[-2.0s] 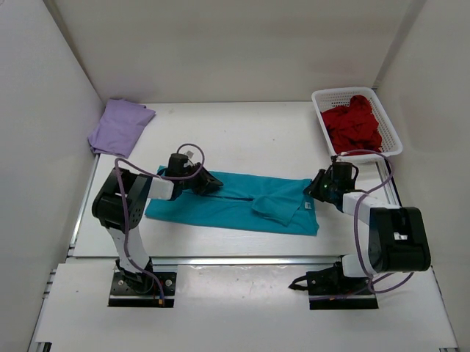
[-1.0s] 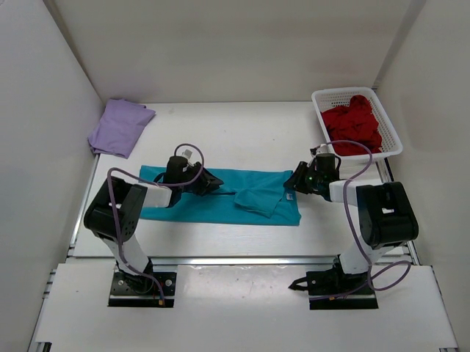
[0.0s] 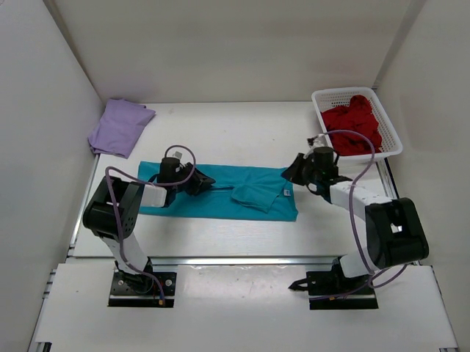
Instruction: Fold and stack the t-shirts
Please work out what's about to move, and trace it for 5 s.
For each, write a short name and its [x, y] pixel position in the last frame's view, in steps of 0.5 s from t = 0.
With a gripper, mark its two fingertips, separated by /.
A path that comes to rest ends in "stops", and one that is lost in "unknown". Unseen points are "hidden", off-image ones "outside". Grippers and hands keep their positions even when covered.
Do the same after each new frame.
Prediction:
teal t-shirt: [214, 191] [214, 192] [214, 194] [211, 197] [210, 197] [209, 197] [206, 184] [205, 177] [203, 177] [201, 167] [201, 161]
robot's left gripper: [211, 185]/[215, 180] [224, 194]/[229, 190] [239, 185]/[245, 182] [229, 195]/[235, 192] [234, 203]/[239, 201] [228, 201]/[233, 198] [219, 198]/[224, 196] [202, 201]/[206, 199] [209, 203]/[212, 202] [213, 191]/[216, 189] [192, 182]/[197, 179]
robot's right gripper: [281, 174]/[281, 174] [248, 193]/[248, 193] [246, 211]/[246, 211] [255, 219]/[255, 219] [253, 222]/[253, 222] [260, 211]/[260, 211] [257, 158]/[257, 158] [251, 141]/[251, 141] [276, 199]/[276, 199] [256, 134]/[256, 134] [221, 199]/[227, 198]

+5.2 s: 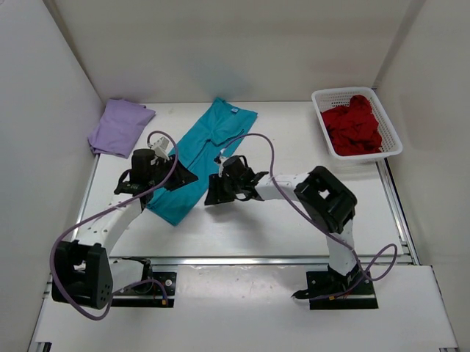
teal t-shirt: [201, 161] [201, 161] [223, 166] [233, 168] [233, 169] [235, 183] [236, 168] [237, 159] [237, 158] [237, 167] [237, 173]
robot's left gripper: [191, 179]/[197, 177] [184, 181]/[189, 179] [198, 214]/[208, 212] [209, 227]/[220, 225] [216, 230]/[217, 230] [206, 246]/[206, 246] [209, 187]/[210, 187] [210, 170]/[210, 170] [208, 166]/[214, 162] [217, 199]/[222, 197] [209, 206]/[216, 203]
robot's right gripper: [206, 203]/[211, 202] [195, 201]/[195, 201] [263, 210]/[270, 211] [265, 223]/[270, 224] [269, 222]/[269, 222] [266, 248]/[266, 248] [266, 177]/[266, 177] [264, 159]/[264, 159] [266, 160]/[271, 161] [259, 196]/[259, 196] [250, 193]/[250, 193]

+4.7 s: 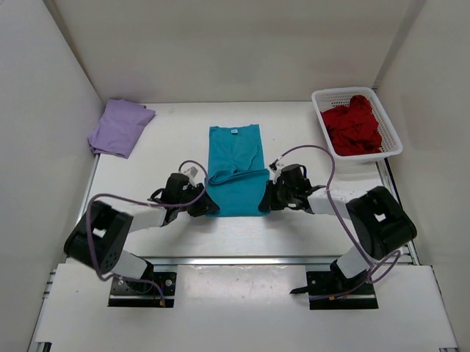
teal t-shirt: [237, 172] [237, 174] [236, 173] [236, 173] [236, 173] [236, 178] [237, 188] [241, 178] [242, 170] [243, 165] [242, 165]
robot's left gripper: [214, 210]/[219, 207] [208, 209]/[214, 206] [201, 217]/[209, 214] [203, 213]/[211, 210] [203, 213]/[209, 211] [206, 214]/[206, 214] [198, 227]/[198, 227] [206, 164]/[206, 164] [202, 151]/[207, 148] [214, 144]/[220, 139] [220, 175]/[225, 170]
robot's right gripper: [259, 206]/[259, 206] [236, 191]/[236, 191] [227, 175]/[227, 175] [253, 178]/[254, 178] [267, 214]/[271, 214] [264, 213]/[264, 213] [262, 234]/[262, 234] [269, 162]/[269, 162] [260, 135]/[261, 136] [263, 143]/[263, 143] [258, 148]/[258, 148]

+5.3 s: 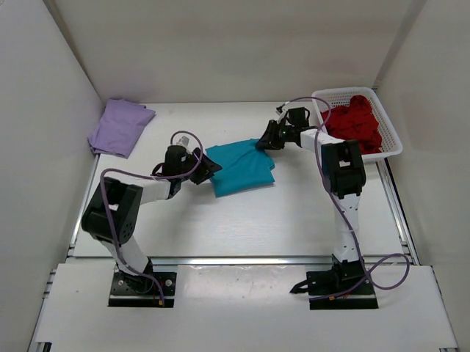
teal t-shirt: [240, 166] [240, 166] [200, 155] [159, 143] [123, 132] stops
red t-shirt: [352, 128] [352, 128] [352, 128] [352, 128] [352, 128] [352, 128] [352, 128] [350, 127] [349, 126] [351, 125] [334, 145]
robot's left gripper: [212, 173]/[220, 166] [203, 176]/[216, 168] [237, 160]/[237, 160] [195, 102]/[195, 101] [115, 157]/[115, 137] [138, 147]/[143, 128] [258, 180]/[266, 180] [246, 220]/[248, 220] [248, 218]/[251, 218] [248, 217]/[250, 217] [232, 190]/[234, 189]
robot's right gripper: [255, 145]/[258, 146] [256, 144]/[265, 145] [272, 172]/[280, 173] [273, 182]/[280, 183] [266, 189]/[273, 190] [269, 162]/[269, 162] [331, 122]/[331, 122] [328, 126]/[339, 136] [323, 121]/[327, 125] [328, 122]/[328, 122] [329, 23]/[329, 23]

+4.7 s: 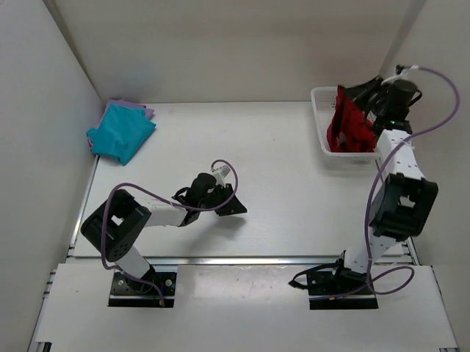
red t-shirt: [351, 125] [324, 158] [305, 181] [305, 181] [305, 180] [316, 153] [312, 133] [234, 161] [221, 183] stops
robot's left gripper: [244, 210]/[247, 209] [210, 180]/[212, 179] [238, 186]/[252, 186] [242, 205]/[257, 205] [242, 210]/[255, 209] [239, 205]/[251, 203] [226, 189]/[236, 186] [189, 175]/[196, 168] [187, 188]/[192, 178] [190, 192]/[200, 185] [214, 206]/[224, 205]
robot's right gripper: [343, 88]/[343, 88] outside [296, 128]/[297, 128] [324, 164]/[337, 171] [325, 153]/[332, 158] [331, 145]/[331, 145] [315, 48]/[315, 48] [270, 72]/[270, 72] [274, 133]/[279, 136] [249, 200]/[254, 199] [259, 199]/[263, 198]

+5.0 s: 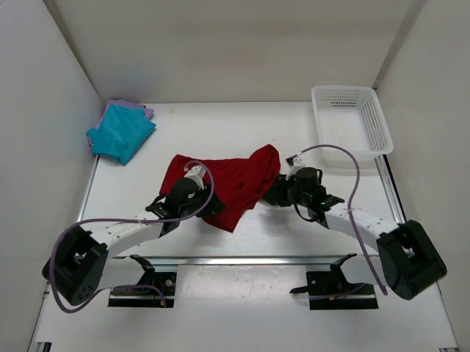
red t-shirt: [225, 184] [226, 184] [226, 184] [226, 184] [226, 184] [225, 184] [223, 183] [219, 137] [217, 103] [222, 148] [219, 151]
robot's left gripper: [215, 206]/[224, 205] [187, 197]/[196, 194] [210, 211]/[220, 211] [216, 210]/[225, 210] [220, 211]/[226, 211] [222, 208]/[222, 208] [177, 179]/[177, 179] [175, 147]/[175, 147] [119, 75]/[119, 75] [147, 186]/[147, 186] [144, 211]/[153, 198]
robot's right gripper: [262, 196]/[267, 196] [274, 203]/[278, 203] [274, 205]/[279, 205] [276, 207]/[281, 207] [276, 207]/[280, 207] [282, 195]/[290, 198] [279, 172]/[288, 176] [269, 140]/[269, 140] [287, 71]/[287, 71] [287, 196]/[295, 198] [281, 206]/[290, 208]

